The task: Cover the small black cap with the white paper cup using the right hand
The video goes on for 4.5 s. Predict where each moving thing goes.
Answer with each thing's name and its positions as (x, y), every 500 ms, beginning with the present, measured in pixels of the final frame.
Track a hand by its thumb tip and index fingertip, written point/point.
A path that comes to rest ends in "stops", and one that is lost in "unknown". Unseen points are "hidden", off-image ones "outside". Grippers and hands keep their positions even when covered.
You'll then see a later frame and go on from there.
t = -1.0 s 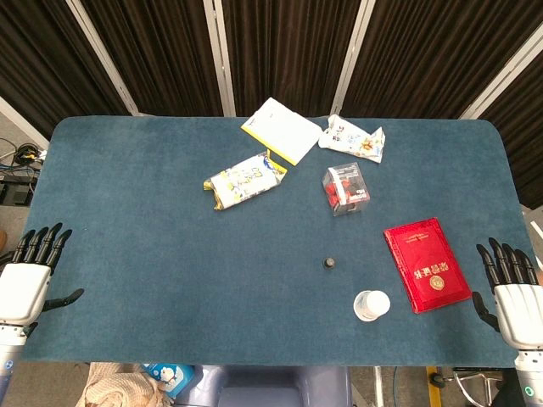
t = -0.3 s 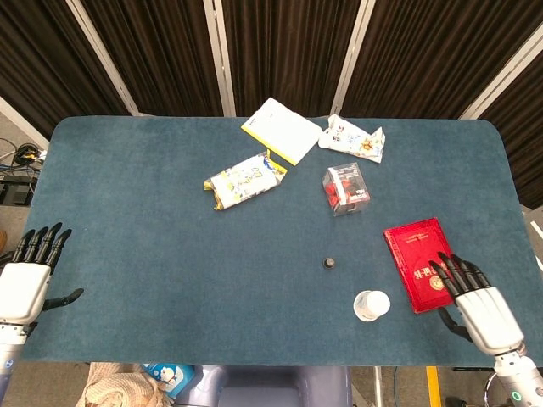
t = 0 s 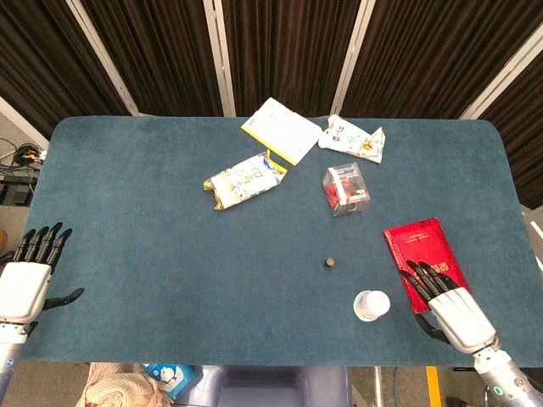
white paper cup: (372, 305) (372, 305) (372, 305) (373, 309) (358, 287) (342, 270) (336, 261) (333, 254) stops
right robot hand: (417, 315)/(400, 271) (395, 324)/(373, 282) (389, 322)/(367, 282) (385, 321)/(369, 293) (371, 299)/(358, 272) (353, 284)/(342, 257) (346, 274)/(335, 248) (348, 269)/(333, 233) (373, 280)/(357, 239) (450, 288)/(441, 242)

